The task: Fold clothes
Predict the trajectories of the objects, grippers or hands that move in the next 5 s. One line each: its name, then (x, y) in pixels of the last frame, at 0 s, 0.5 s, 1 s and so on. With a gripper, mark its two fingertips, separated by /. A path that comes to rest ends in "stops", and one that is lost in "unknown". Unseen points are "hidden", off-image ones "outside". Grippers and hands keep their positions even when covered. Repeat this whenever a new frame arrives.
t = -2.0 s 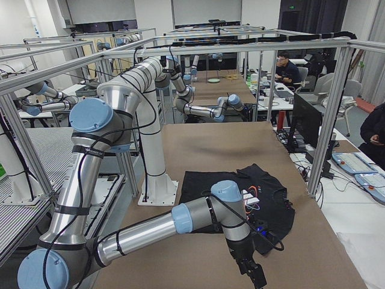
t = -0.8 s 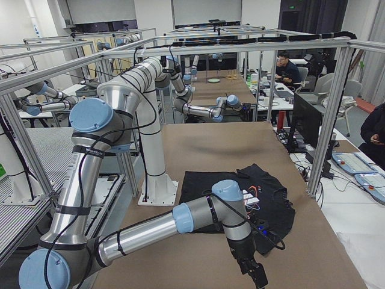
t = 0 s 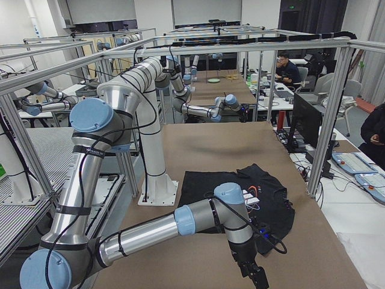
left gripper: (245, 126)/(248, 125) (245, 132)/(248, 131) (250, 140)/(253, 139) (256, 148)/(259, 147) (262, 156)/(264, 154) (264, 157)/(266, 155) stops
right gripper: (263, 288)/(268, 288) (282, 288)/(286, 288) (282, 284)/(285, 283) (277, 278)/(279, 275) (273, 272)/(274, 268) (270, 265)/(271, 261) (268, 260)/(269, 257) (265, 259)/(266, 257) (263, 255)/(264, 253) (262, 246)/(263, 245) (262, 225)/(263, 224)

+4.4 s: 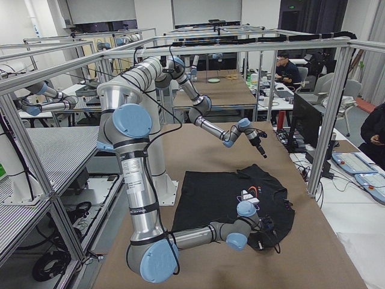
left gripper: (265, 158)/(267, 157) (264, 158)/(267, 157) (264, 158)/(267, 157) (264, 158)/(266, 157) (263, 159)/(265, 158) (260, 161)/(263, 159) (258, 163)/(261, 161) (256, 164)/(258, 163) (254, 167)/(256, 165) stops
right gripper: (262, 250)/(263, 249) (262, 229)/(263, 228) (262, 208)/(263, 207) (264, 200)/(265, 199) (264, 199)/(266, 197) (264, 197)/(265, 195) (263, 196)/(264, 192) (263, 195)/(263, 191) (262, 197)/(262, 193) stops

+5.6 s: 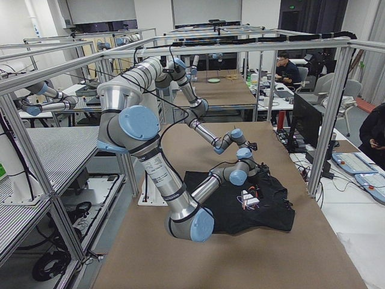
left gripper: (254, 166)/(255, 166) (254, 166)/(256, 165) (255, 165)/(256, 165) (253, 169)/(254, 168) (249, 176)/(251, 175) (252, 178)/(254, 177) (258, 178)/(259, 177) (263, 178)/(264, 177) (262, 177)/(264, 176) (261, 176)/(265, 175) (249, 168)/(254, 167)
right gripper: (260, 199)/(261, 195) (260, 199)/(261, 195) (259, 199)/(260, 195) (258, 199)/(259, 196) (257, 200)/(258, 197) (257, 200)/(257, 197) (256, 200)/(257, 196) (256, 200)/(256, 196) (255, 198)/(255, 195) (254, 197)/(254, 193) (245, 202)/(246, 199)

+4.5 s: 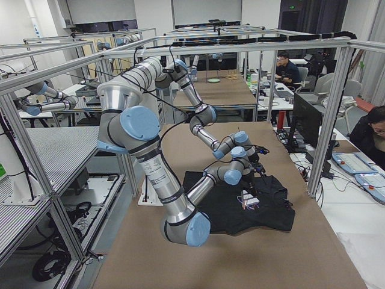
left gripper: (260, 176)/(265, 175) (249, 167)/(253, 167) (237, 158)/(241, 158) (230, 154)/(235, 155) (227, 155)/(232, 155) (222, 157)/(226, 157) (218, 158)/(222, 158) stops
right gripper: (254, 197)/(254, 193) (244, 203)/(245, 199) (235, 209)/(236, 205) (224, 213)/(225, 210) (211, 218)/(214, 215) (197, 225)/(200, 223) (184, 231)/(188, 229) (177, 232)/(181, 230) (174, 234)/(178, 232) (173, 234)/(176, 233) (171, 234)/(175, 233)

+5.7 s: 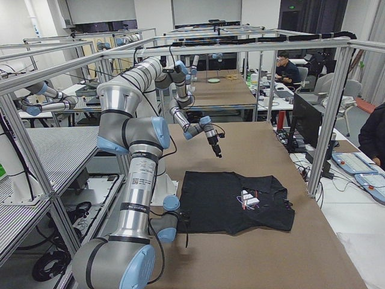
black printed T-shirt: (233, 203) (233, 203) (233, 203) (233, 203) (233, 203) (233, 203) (233, 202) (232, 201) (226, 200) (219, 199) (216, 199)
left gripper: (217, 157)/(221, 157) (213, 158)/(218, 158) (209, 159)/(213, 159) (200, 164)/(204, 164) (192, 169)/(194, 169) (187, 172)/(189, 172) (187, 170)/(188, 170) (186, 165)/(188, 165) (185, 160)/(186, 160) (183, 155)/(185, 155) (185, 150)/(186, 150)
right gripper: (172, 233)/(173, 232) (172, 231)/(173, 230) (172, 229)/(173, 228) (172, 229)/(173, 228) (172, 228)/(173, 228) (172, 228)/(173, 228) (172, 227)/(173, 226) (172, 223)/(174, 223) (170, 220)/(171, 220) (167, 218)/(168, 217) (168, 215)/(170, 215)

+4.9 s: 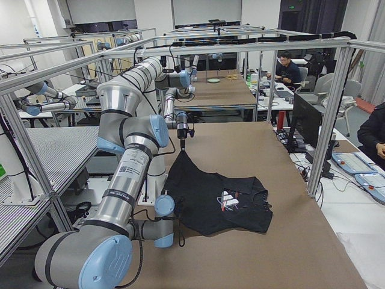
black printed T-shirt: (214, 199) (221, 199) (228, 200) (235, 200) (236, 200) (238, 200) (240, 199) (243, 200) (244, 201) (246, 203) (247, 204)
left gripper: (182, 151)/(183, 151) (194, 150)/(195, 150) (205, 150)/(206, 150) (216, 150)/(217, 150) (225, 151)/(226, 151) (234, 153)/(235, 152) (243, 155)/(244, 154) (250, 157)/(251, 156) (252, 157)/(254, 157) stops
right gripper: (165, 216)/(166, 215) (181, 215)/(182, 215) (196, 215)/(198, 215) (212, 215)/(213, 214) (224, 212)/(225, 211) (236, 211)/(237, 211) (248, 217)/(249, 217) (261, 225)/(262, 225) (266, 225)/(268, 224) (267, 220)/(271, 219) (268, 216)/(274, 216)

